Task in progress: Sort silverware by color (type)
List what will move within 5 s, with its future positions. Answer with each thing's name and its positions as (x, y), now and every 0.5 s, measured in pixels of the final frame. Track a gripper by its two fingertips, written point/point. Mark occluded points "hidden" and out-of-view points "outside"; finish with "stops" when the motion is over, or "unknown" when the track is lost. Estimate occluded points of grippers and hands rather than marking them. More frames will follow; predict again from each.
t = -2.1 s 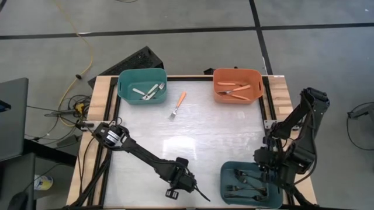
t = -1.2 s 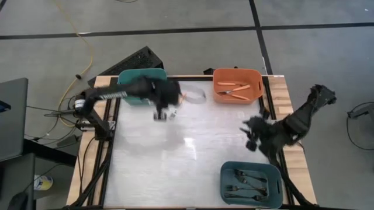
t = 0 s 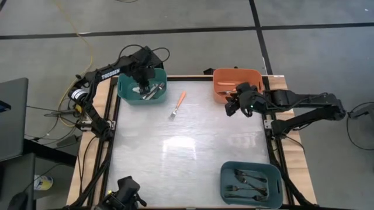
orange-handled fork: (178, 106) (178, 106) (178, 106) (178, 106) (178, 106) (178, 106) (178, 106) (178, 106) (178, 106) (179, 106) (205, 85)
robot's left gripper: (148, 84)/(148, 86) (147, 79)/(150, 83) (162, 76)/(165, 81) (167, 70)/(170, 75) (175, 70)/(178, 75) (184, 97)/(186, 102) (179, 106)/(183, 110) (177, 98)/(180, 102) (176, 103)/(180, 107) (182, 109)/(182, 109) (205, 86)/(205, 87)
robot's right gripper: (226, 97)/(230, 94) (224, 105)/(227, 100) (225, 111)/(227, 104) (227, 103)/(231, 99) (228, 98)/(232, 94) (226, 100)/(229, 95) (224, 105)/(226, 100) (224, 105)/(226, 99) (224, 105)/(226, 100) (224, 105)/(226, 100) (231, 110)/(233, 105)

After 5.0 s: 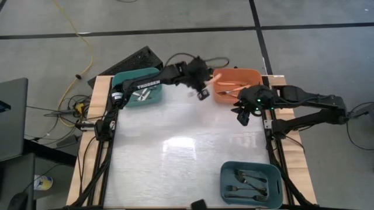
orange-handled fork: (205, 85) (217, 87) (229, 90) (236, 92) stops
robot's left gripper: (205, 86)/(205, 87) (232, 77)/(232, 77) (230, 82)/(232, 87) (211, 76)/(214, 83) (176, 118)/(176, 124) (163, 127)/(163, 127) (146, 113)/(146, 113) (148, 119)/(148, 119) (150, 130)/(150, 130) (147, 126)/(147, 126) (148, 123)/(148, 123)
robot's right gripper: (231, 110)/(233, 105) (230, 107)/(233, 102) (230, 107)/(232, 102) (230, 116)/(231, 110) (212, 139)/(212, 133) (195, 134)/(195, 134) (211, 114)/(211, 114) (220, 116)/(220, 116) (221, 118)/(221, 118) (227, 119)/(227, 119) (230, 118)/(230, 118)

